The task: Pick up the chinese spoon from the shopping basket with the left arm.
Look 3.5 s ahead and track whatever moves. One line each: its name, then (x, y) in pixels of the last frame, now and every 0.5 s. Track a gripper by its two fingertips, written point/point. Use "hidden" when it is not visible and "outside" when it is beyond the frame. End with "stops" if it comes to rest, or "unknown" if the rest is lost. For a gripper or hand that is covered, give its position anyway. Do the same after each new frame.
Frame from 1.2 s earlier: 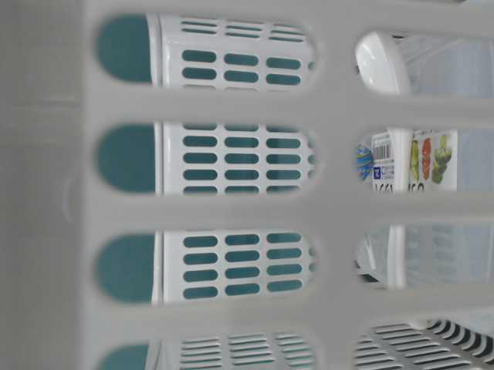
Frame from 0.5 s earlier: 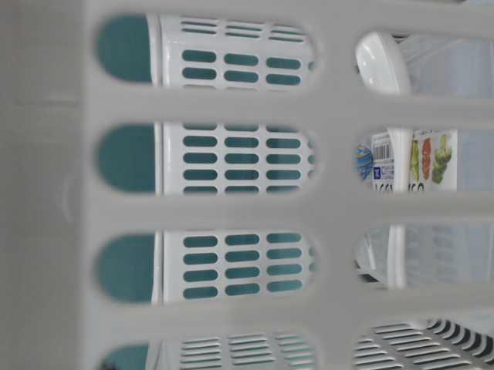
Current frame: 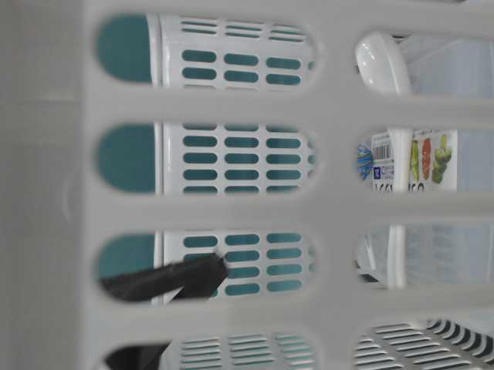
white chinese spoon: (394, 158) (394, 158) (396, 157) (317, 155) (224, 154) (178, 156) (132, 157) (94, 158)
black robot gripper: (228, 266)/(219, 257) (320, 210)/(309, 201) (425, 173)/(414, 166) (356, 161)/(348, 155) (246, 157)/(241, 153) (201, 160)/(198, 153) (157, 163)/(154, 154) (120, 165)/(119, 154)

